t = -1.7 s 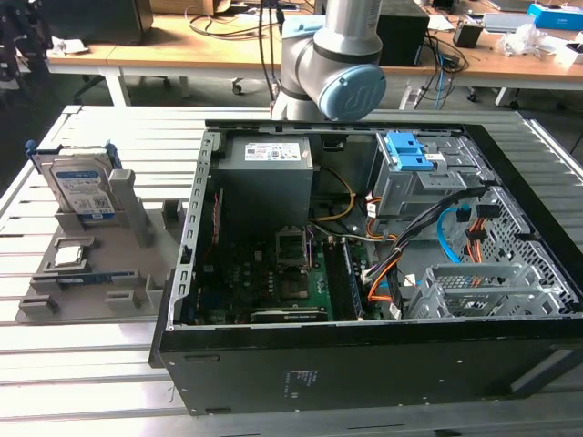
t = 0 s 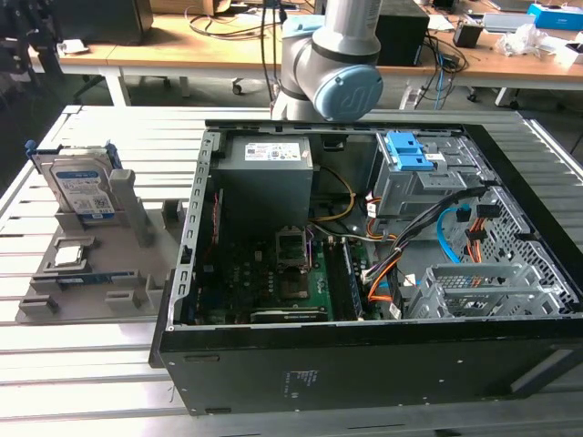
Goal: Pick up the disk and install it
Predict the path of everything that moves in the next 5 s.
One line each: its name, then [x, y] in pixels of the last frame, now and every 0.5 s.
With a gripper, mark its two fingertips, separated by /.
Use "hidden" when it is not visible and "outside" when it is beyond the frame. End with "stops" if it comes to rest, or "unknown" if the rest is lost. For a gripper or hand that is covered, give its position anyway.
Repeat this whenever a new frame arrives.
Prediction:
black robot gripper: [34, 89]/[56, 76] [37, 85]/[61, 75] [41, 81]/[66, 74] [45, 78]/[70, 73] [49, 76]/[74, 72] [52, 77]/[76, 73] [49, 83]/[73, 77] [44, 91]/[67, 83] [42, 99]/[63, 89] [40, 105]/[61, 93] [37, 110]/[58, 96]

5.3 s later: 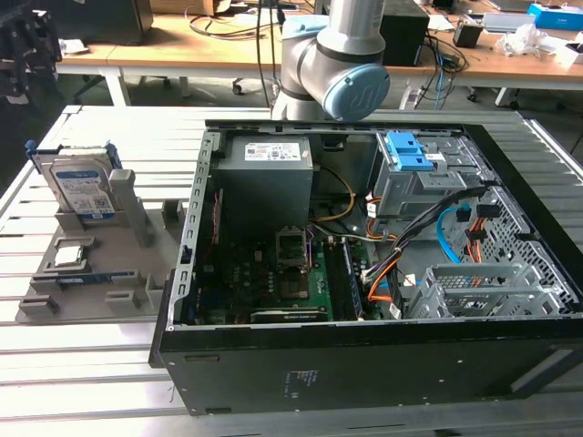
black robot gripper: [36, 113]/[56, 97] [36, 123]/[58, 105] [38, 133]/[59, 113] [41, 143]/[61, 122] [46, 152]/[64, 131] [50, 160]/[67, 139] [55, 168]/[72, 149] [58, 175]/[75, 157] [62, 182]/[78, 164] stops

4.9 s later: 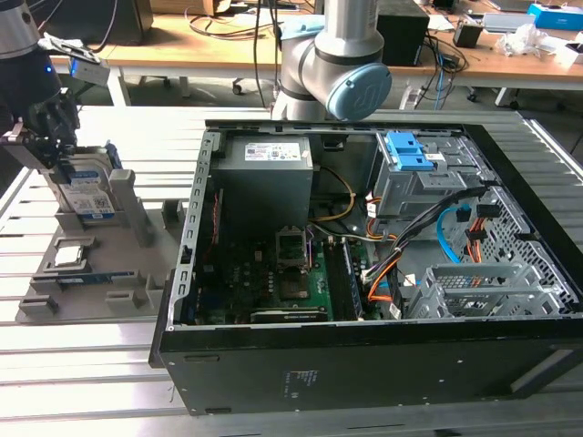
hard disk in blue caddy: [83, 186] [83, 186] [83, 186] [83, 186] [82, 184] [81, 180] [80, 177] [79, 173] [76, 167] [74, 162] [72, 159]
black robot gripper: [63, 184]/[79, 166] [65, 182]/[76, 169] [67, 181]/[74, 171] [67, 181]/[74, 171] [65, 179]/[73, 169] [64, 175]/[71, 165] [62, 171]/[69, 161] [59, 167]/[66, 157] [56, 161]/[63, 151] [54, 157]/[61, 147] [52, 153]/[59, 143]

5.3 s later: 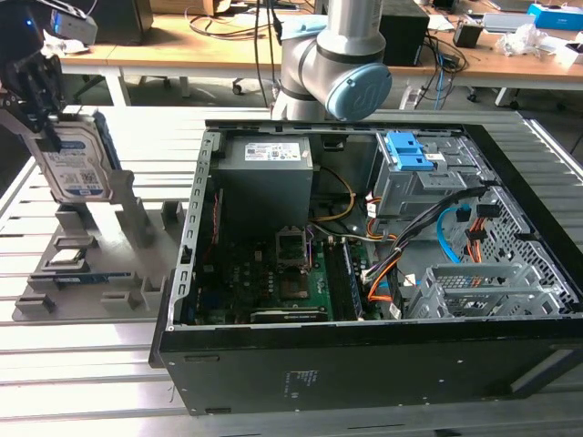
hard disk in blue caddy: [71, 157] [70, 154] [68, 152] [67, 149] [66, 147] [65, 144] [63, 141] [62, 137] [60, 132] [58, 127] [56, 122]
black robot gripper: [51, 151]/[58, 141] [50, 149]/[57, 139] [48, 146]/[55, 136] [46, 143]/[53, 133] [45, 141]/[52, 131] [43, 137]/[50, 127] [41, 134]/[48, 124] [39, 129]/[46, 119] [36, 125]/[44, 115] [33, 118]/[41, 109] [30, 112]/[38, 103]

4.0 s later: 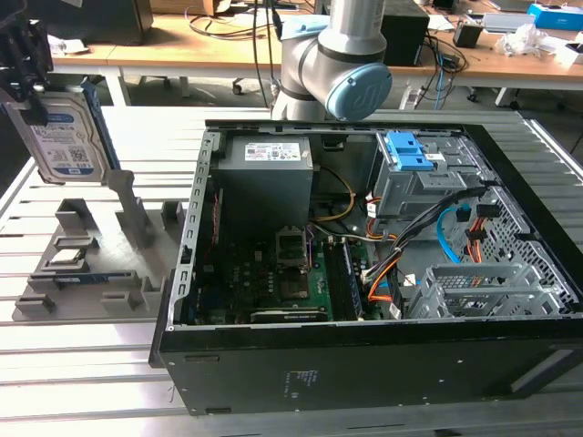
hard disk in blue caddy: [60, 132] [58, 127] [56, 122] [53, 117] [51, 112] [49, 106] [46, 100] [44, 95] [42, 89] [40, 85] [37, 79]
black robot gripper: [36, 125]/[44, 115] [33, 118]/[41, 109] [30, 112]/[38, 103] [27, 106]/[35, 97] [24, 100]/[32, 91] [20, 94]/[29, 85] [17, 89]/[25, 79] [14, 82]/[22, 73] [10, 75]/[19, 66] [8, 70]/[16, 62] [5, 65]/[13, 56]

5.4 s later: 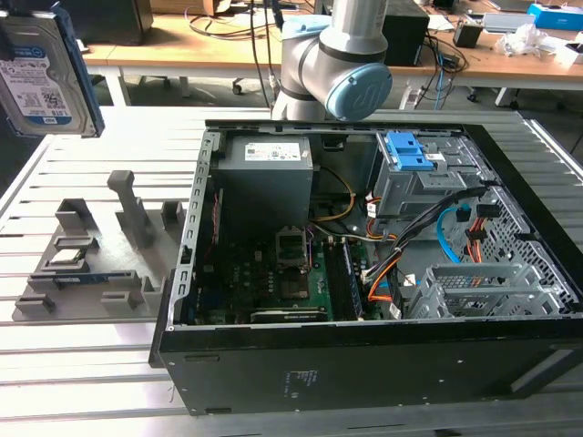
hard disk in blue caddy: [36, 75] [32, 67] [29, 59] [26, 51] [22, 41] [19, 34] [16, 26] [12, 18] [10, 12] [8, 8] [6, 5]

